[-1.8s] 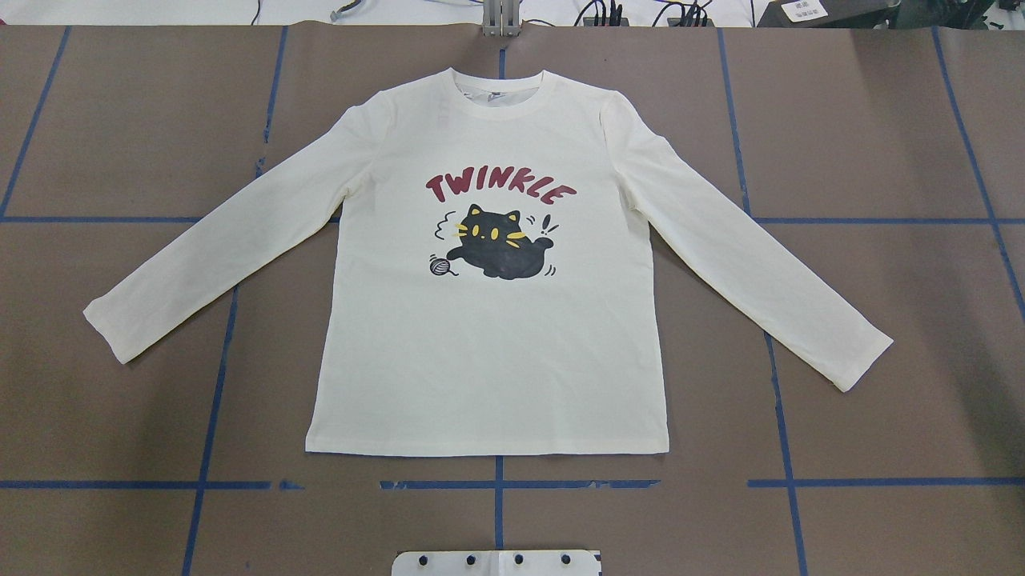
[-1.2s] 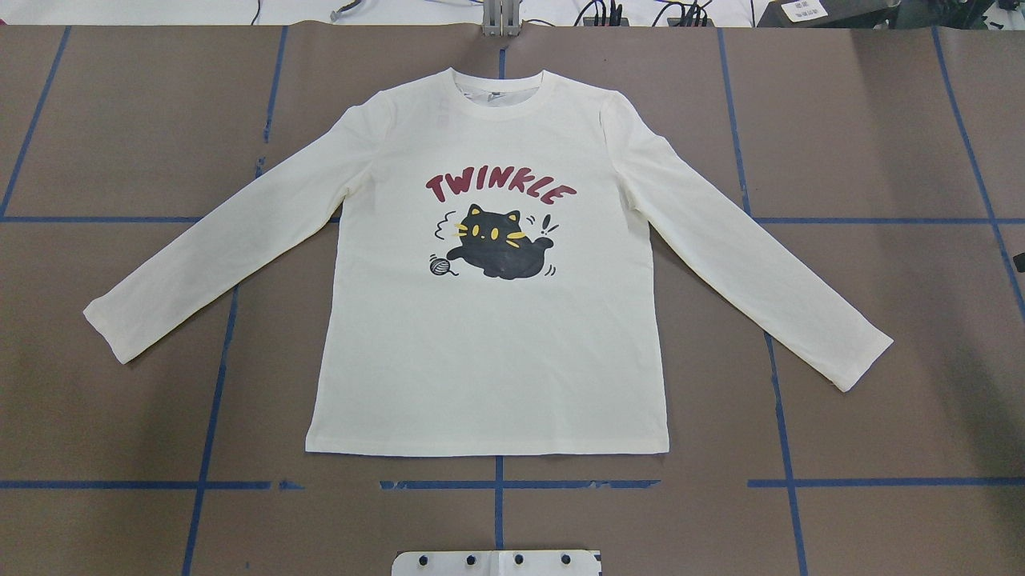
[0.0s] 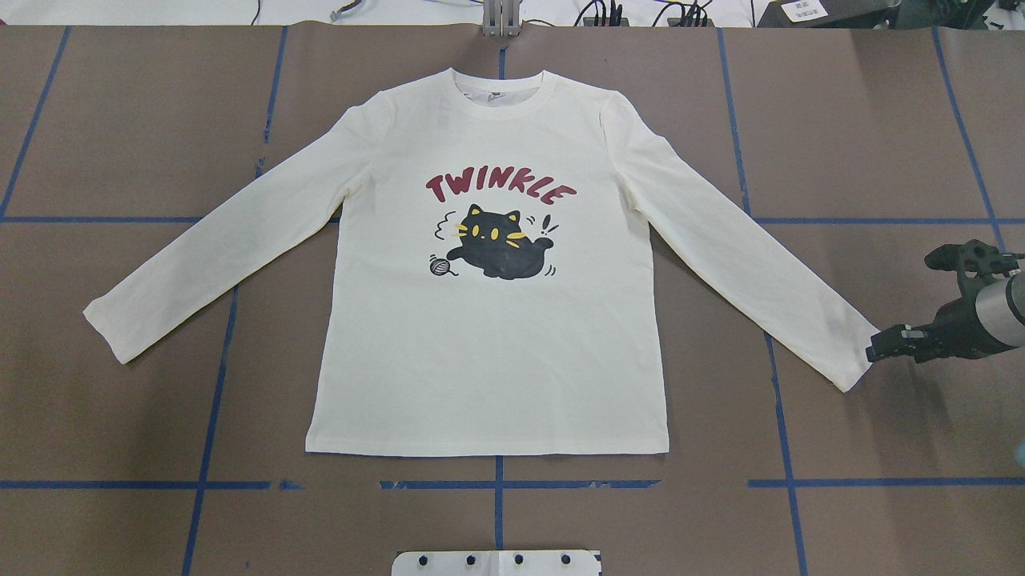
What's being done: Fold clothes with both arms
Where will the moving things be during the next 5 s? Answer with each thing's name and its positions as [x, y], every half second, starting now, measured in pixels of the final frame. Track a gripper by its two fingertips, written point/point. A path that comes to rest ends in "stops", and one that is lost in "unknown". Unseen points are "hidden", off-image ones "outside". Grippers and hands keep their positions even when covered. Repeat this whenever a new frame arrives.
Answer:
white long-sleeved shirt: [493, 266] [493, 266] [493, 266] [493, 266] [493, 266] [481, 265] [470, 264] [465, 266] stops
robot's left gripper: outside outside outside outside outside outside outside outside outside outside/[17, 261] [18, 292]/[74, 292]
robot's right gripper: [869, 355]/[915, 356] [866, 350]/[905, 353] [865, 339]/[904, 344] [873, 340]/[893, 343] [868, 332]/[868, 332] [726, 251]/[726, 251] [492, 196]/[493, 196] [323, 218]/[324, 219] [268, 218]/[315, 233] [369, 195]/[429, 225] [556, 185]/[610, 216]

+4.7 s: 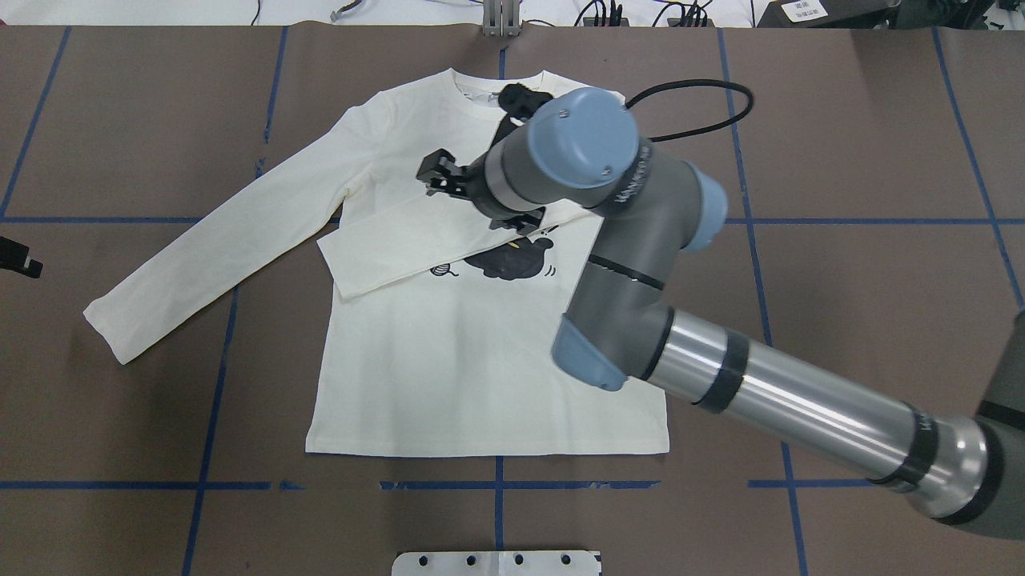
white long-sleeved shirt: [460, 267] [460, 267] [460, 267] [460, 267] [460, 267] [460, 267] [461, 267] [471, 264] [486, 266] [492, 272] [492, 272]
robot's left gripper: outside/[37, 273] [32, 299]/[88, 298] [63, 308]/[112, 308] [67, 309]/[107, 309] [77, 308]/[109, 308] [90, 311]/[109, 311] [116, 307]/[117, 307] [245, 235]/[246, 235] [482, 192]/[483, 192] [637, 235]/[639, 234] [595, 228]/[639, 211]
robot's right gripper: [434, 190]/[490, 221] [580, 188]/[634, 217] [595, 190]/[649, 218] [596, 190]/[650, 218] [597, 190]/[651, 219] [598, 192]/[652, 220] [602, 192]/[656, 221] [663, 190]/[717, 222] [764, 208]/[817, 232] [784, 212]/[837, 234] [772, 222]/[825, 245]

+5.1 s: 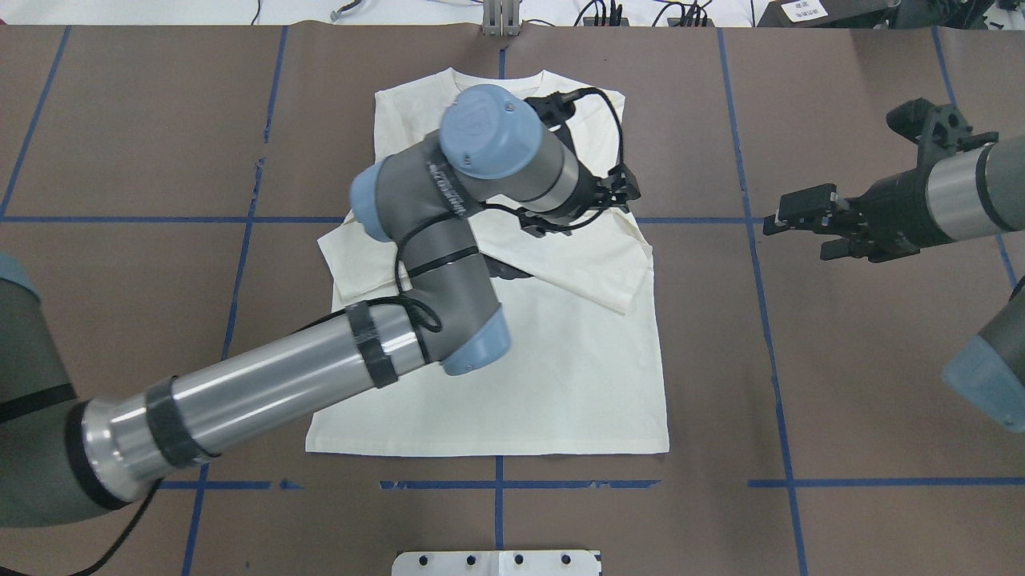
robot's left gripper: [574, 227]/[622, 209] [421, 236]/[469, 220] [383, 245]/[425, 232] [382, 245]/[424, 232] [381, 246]/[424, 232] [380, 247]/[422, 233] [350, 292]/[392, 275] [313, 423]/[358, 405] [297, 452]/[343, 433] [301, 456]/[334, 442] [318, 449]/[319, 449]
robot's right gripper: [762, 230]/[816, 253] [659, 337]/[713, 359] [635, 402]/[682, 427] [642, 425]/[685, 450] [648, 439]/[679, 456] [662, 452]/[663, 452] [660, 451]/[660, 451] [663, 444]/[664, 444] stops

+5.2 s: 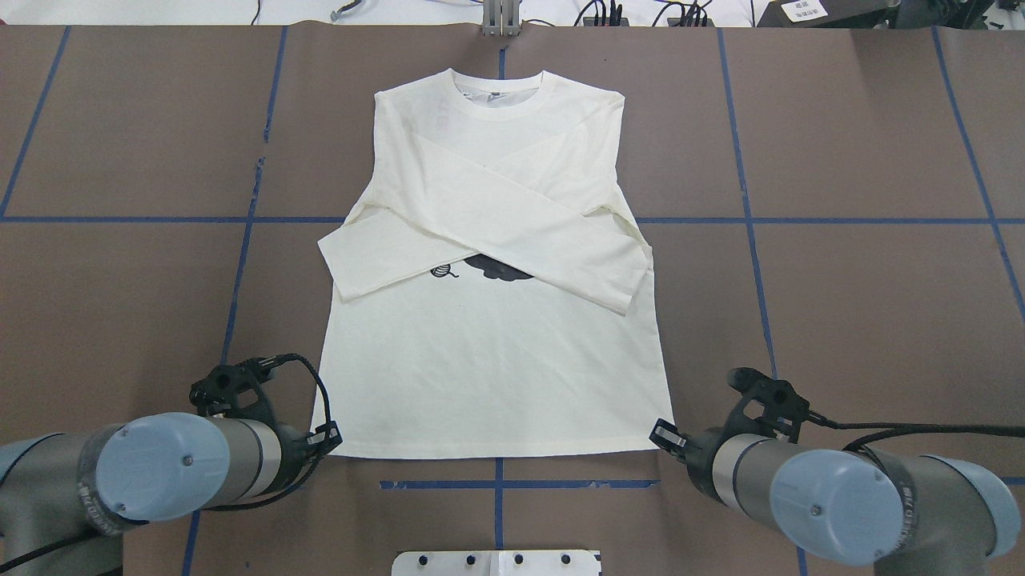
white long-sleeved shirt: [493, 274] [499, 296] [505, 313] [508, 278] [509, 252] [503, 238] [498, 230] [497, 229] [497, 229] [497, 229] [505, 242]
robot's left gripper: [318, 453]/[319, 452] [316, 536]/[317, 535] [349, 433]/[351, 432] [337, 286]/[338, 286] [356, 230]/[357, 230] [345, 185]/[345, 184] [340, 181]/[341, 180] [341, 169]/[364, 157] [331, 173]/[356, 160] stops
robot's right gripper: [670, 445]/[671, 445] [720, 509]/[720, 509] [697, 407]/[698, 408] [679, 259]/[680, 259] [676, 208]/[676, 208] [654, 176]/[654, 176] [644, 171]/[650, 173] [654, 204]/[683, 217] [648, 271]/[686, 295] [646, 288]/[679, 313] [654, 305]/[658, 307]

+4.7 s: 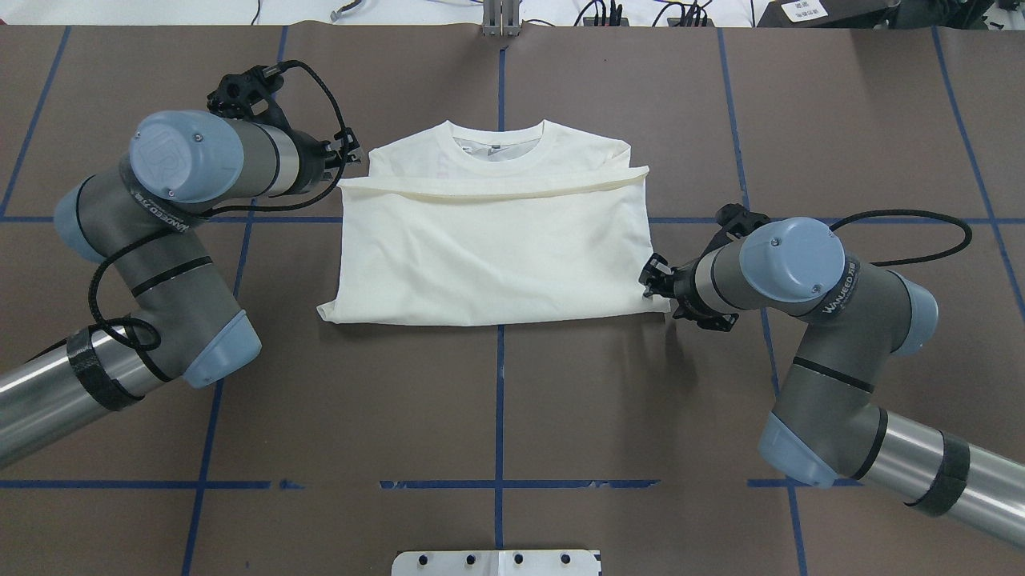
white long-sleeved shirt: [497, 229] [508, 248] [520, 267] [604, 394] [623, 430] [623, 430] [623, 430] [623, 430] [607, 415] [578, 371] [542, 313]
robot's left gripper: [331, 173]/[357, 158] [332, 170]/[359, 155] [339, 173]/[365, 159] [354, 194]/[381, 180] [357, 216]/[390, 196] [383, 337]/[413, 310] [410, 402]/[439, 376] [423, 396]/[437, 385] [424, 366]/[426, 364] [417, 257]/[419, 255] [448, 144]/[450, 142]
robot's right gripper: [649, 292]/[675, 312] [648, 310]/[649, 311] [656, 357]/[657, 358] [716, 573]/[718, 573] outside [679, 389]/[736, 424] [676, 276]/[728, 316] [672, 267]/[724, 306] [672, 266]/[723, 305] [671, 265]/[723, 305] [655, 261]/[706, 300]

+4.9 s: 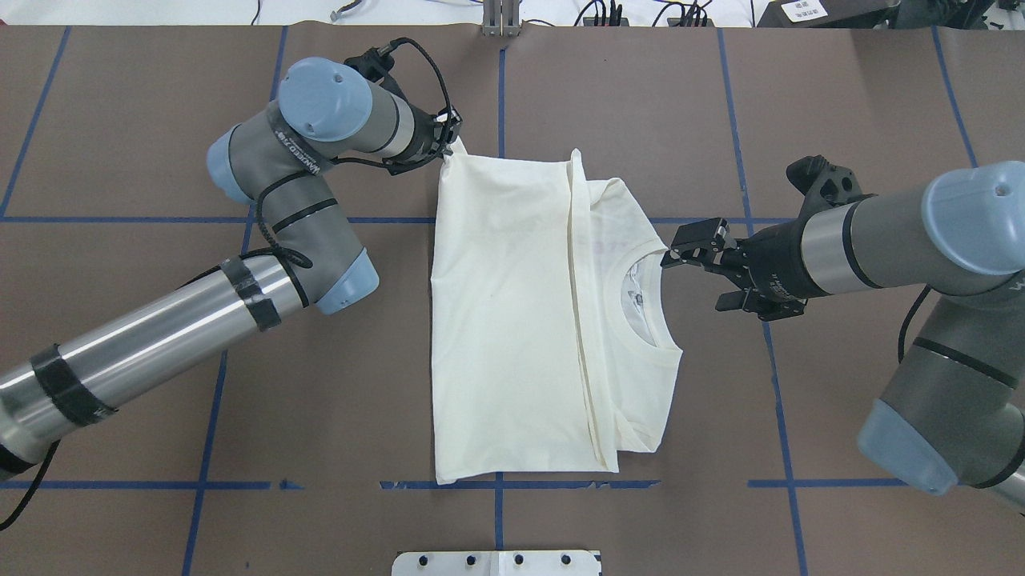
robot's left gripper: [446, 153]/[448, 151] [435, 141]/[458, 123] [394, 156]/[418, 136] stops
robot's right gripper: [662, 262]/[712, 301] [586, 273]/[637, 305] [548, 333]/[607, 341] [558, 369]/[618, 362] [581, 380]/[640, 369] [633, 380]/[693, 364] [655, 382]/[716, 362] [598, 396]/[658, 375] [582, 406]/[641, 384] [611, 396]/[668, 374] [635, 386]/[694, 362]

